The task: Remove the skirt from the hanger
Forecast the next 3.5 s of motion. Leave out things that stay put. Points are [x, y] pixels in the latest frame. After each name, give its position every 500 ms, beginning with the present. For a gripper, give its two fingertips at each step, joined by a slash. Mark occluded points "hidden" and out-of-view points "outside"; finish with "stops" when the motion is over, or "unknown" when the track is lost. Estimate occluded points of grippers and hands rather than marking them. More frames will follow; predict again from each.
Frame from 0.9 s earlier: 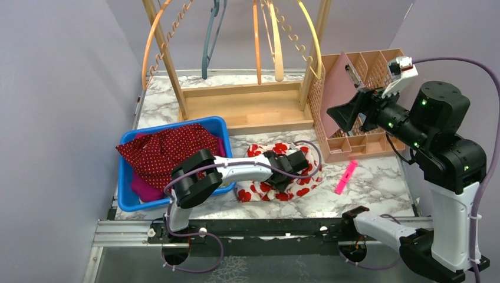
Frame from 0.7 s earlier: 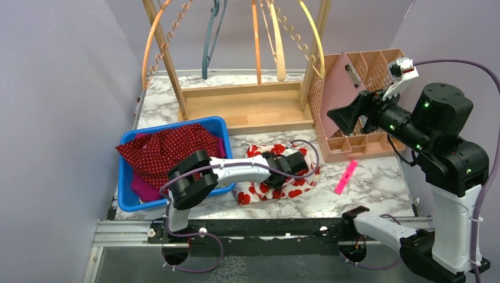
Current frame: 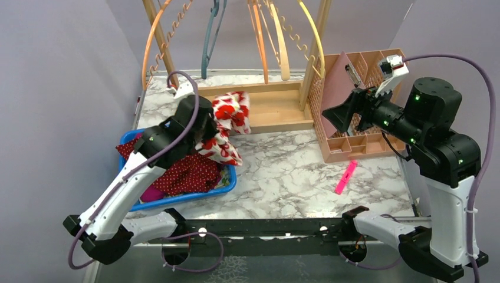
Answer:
white skirt with red flowers: [224, 127] [184, 133] [169, 153] [174, 155] [174, 159] [172, 166] stops
robot's left gripper: [215, 124]/[216, 124] [166, 133]/[167, 133] [162, 152]/[162, 151] [168, 159]/[174, 137] [144, 137]/[154, 111] [138, 56]/[166, 43] [153, 23]/[187, 23] [161, 23]/[192, 23]
robot's right gripper: [325, 110]/[346, 103] [323, 106]/[344, 101] [319, 105]/[341, 101] [322, 104]/[344, 101] [325, 99]/[348, 97] [333, 86]/[359, 84] [345, 81]/[374, 79] [350, 79]/[379, 78]

